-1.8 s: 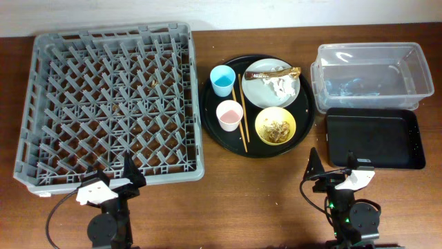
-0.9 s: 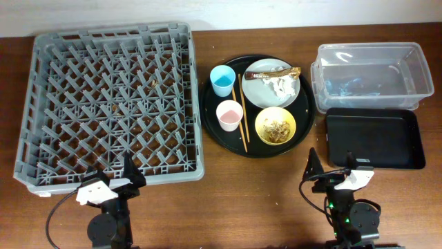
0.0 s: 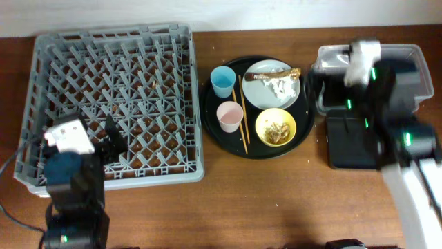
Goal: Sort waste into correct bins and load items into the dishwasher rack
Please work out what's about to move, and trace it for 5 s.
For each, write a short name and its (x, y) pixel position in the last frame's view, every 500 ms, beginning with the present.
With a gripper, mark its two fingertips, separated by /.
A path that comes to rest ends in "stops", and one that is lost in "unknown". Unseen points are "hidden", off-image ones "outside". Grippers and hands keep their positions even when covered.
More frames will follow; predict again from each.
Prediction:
yellow bowl: (276, 126) (276, 126) (276, 126) (276, 126) (276, 126) (285, 126) (333, 125) (381, 124) (376, 127) (373, 130) (341, 115)
brown and gold wrapper: (273, 73) (273, 73) (307, 74) (340, 74) (360, 75) stops
crumpled white napkin: (280, 84) (280, 84) (318, 87) (355, 91) (378, 93) stops
food scraps: (276, 131) (276, 131) (276, 131) (276, 131) (276, 131) (286, 131) (337, 131) (387, 131) (381, 138) (374, 145) (370, 149)
robot's left gripper: (66, 133)/(108, 119) (91, 130)/(127, 120) (95, 132)/(130, 123) stops
robot's right gripper: (309, 71)/(349, 69) (267, 66)/(290, 79) (279, 85)/(279, 85) (381, 45)/(381, 46) (356, 46)/(387, 58) (252, 119)/(264, 121) (265, 124)/(266, 124) (367, 112)/(367, 112) (375, 116)/(375, 116) (393, 112)/(393, 112) (384, 123)/(384, 123)

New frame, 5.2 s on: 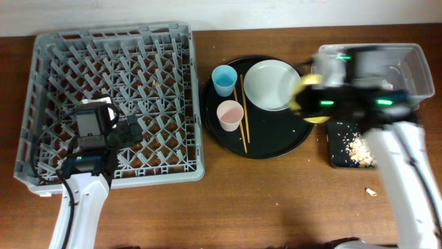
blue cup: (224, 80) (224, 80) (224, 80) (224, 80) (224, 80) (224, 80) (223, 82) (222, 86) (237, 75) (230, 66) (213, 59)
pink cup: (229, 116) (229, 116) (229, 116) (240, 98) (204, 85) (189, 102) (177, 131) (179, 137) stops
yellow bowl: (311, 99) (285, 127) stops
robot's left gripper: (95, 133)/(131, 123) (96, 143)/(132, 134) (144, 97)/(174, 92) (141, 106)/(168, 95) (202, 90)/(199, 81) (176, 91)/(183, 83) (166, 135)/(188, 136) (131, 82)/(168, 76) (148, 83)/(183, 78) (223, 77)/(222, 65) (222, 78)/(221, 67)
robot's right gripper: (299, 101)/(299, 101) (262, 128)/(263, 128) (258, 83)/(274, 84) (243, 115)/(243, 115) (207, 84)/(207, 84) (257, 81)/(269, 86) (280, 99)/(299, 102) (230, 73)/(241, 76) (263, 68)/(263, 68) (231, 67)/(231, 67) (216, 61)/(216, 61)

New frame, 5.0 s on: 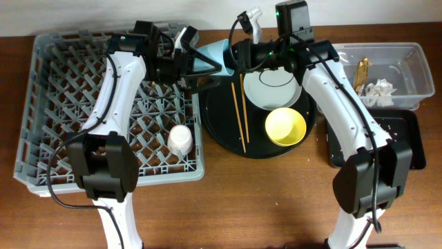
blue cup: (213, 59) (212, 63) (209, 71) (201, 73) (169, 86) (172, 90) (175, 94) (175, 94) hidden (175, 94) (175, 94)
robot's left gripper: (222, 78)/(221, 67) (218, 78)/(216, 65) (208, 71)/(206, 62) (196, 73)/(197, 65) (157, 78)/(178, 79) (166, 87)/(185, 89) (166, 96)/(197, 99) (182, 78)/(217, 85) (215, 85)/(246, 87) (257, 113)/(278, 117) (264, 128)/(274, 129)
robot's right gripper: (216, 61)/(216, 61) (215, 67)/(216, 67) (211, 73)/(212, 73) (233, 60)/(242, 64) (254, 92)/(280, 94) (256, 95)/(283, 97) (266, 87)/(293, 91) (323, 95)/(358, 103) (299, 93)/(330, 100) (385, 99)/(414, 122) (384, 99)/(416, 124)

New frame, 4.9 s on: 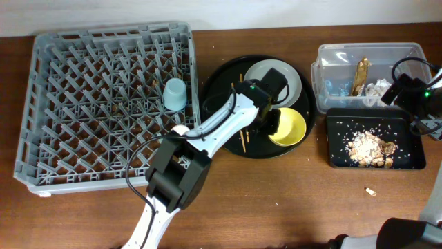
yellow bowl: (285, 127) (284, 129) (233, 58) (158, 30) (168, 51) (177, 66) stops
grey plate: (273, 85) (273, 85) (274, 86) (274, 86) (274, 86) (274, 86) (274, 86) (275, 87) (279, 93) (282, 98) hidden
robot's left gripper: (262, 128)/(273, 129) (268, 126)/(268, 126) (178, 26)/(178, 26) (146, 37)/(146, 37) (162, 45)/(164, 46) (207, 52)/(222, 59) (239, 92)/(254, 89) (251, 104)/(263, 98) (255, 105)/(259, 104) (255, 105)/(255, 105) (164, 25)/(164, 25)

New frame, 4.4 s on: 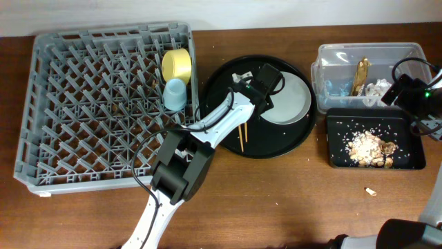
grey plate: (282, 98) hidden hidden hidden hidden (141, 51) (141, 51) (141, 51) (141, 51) hidden (141, 51)
wooden chopstick: (238, 116) (238, 116) (238, 116) (238, 116) (238, 116) (238, 116) (238, 116) (234, 120) (168, 114) hidden (159, 133)
wooden chopstick: (244, 108) (244, 108) (244, 108) (244, 108) (244, 108) (244, 108) (245, 108) (252, 114) stops
round black tray: (259, 107) (259, 107) (259, 107) (259, 107) (259, 107) (259, 107) (259, 107) (267, 115) stops
robot's left gripper: (256, 105)/(256, 105) (189, 30)/(189, 30) (110, 36)/(110, 36) (117, 34)/(140, 40) (221, 61)/(241, 68) (225, 99)/(246, 106) (225, 103)/(240, 105) (241, 108)/(241, 108) (142, 80)/(142, 80) (136, 98)/(165, 97) (232, 85)/(255, 91)

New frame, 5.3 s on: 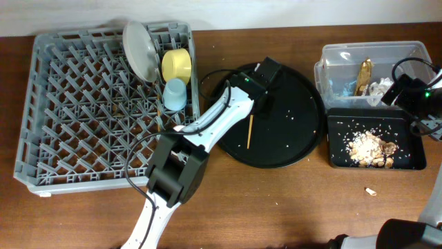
wooden chopstick: (252, 114) (226, 99) (199, 84) (174, 96) (163, 111) (151, 126) (148, 130) stops
robot's left gripper: (247, 101)/(266, 107) (254, 111)/(254, 111) (213, 64)/(213, 64) (163, 78)/(163, 78) (152, 109)/(152, 109) (129, 97)/(154, 94) (102, 88)/(146, 80) stops
robot's right gripper: (385, 99)/(418, 124) (385, 99)/(418, 124) (385, 99)/(418, 124) (385, 99)/(418, 124) (385, 99)/(418, 124) (385, 99)/(418, 124) (383, 99)/(416, 123) (351, 106)/(401, 111) (313, 145)/(350, 143) (308, 151)/(343, 150) (308, 151)/(343, 150)

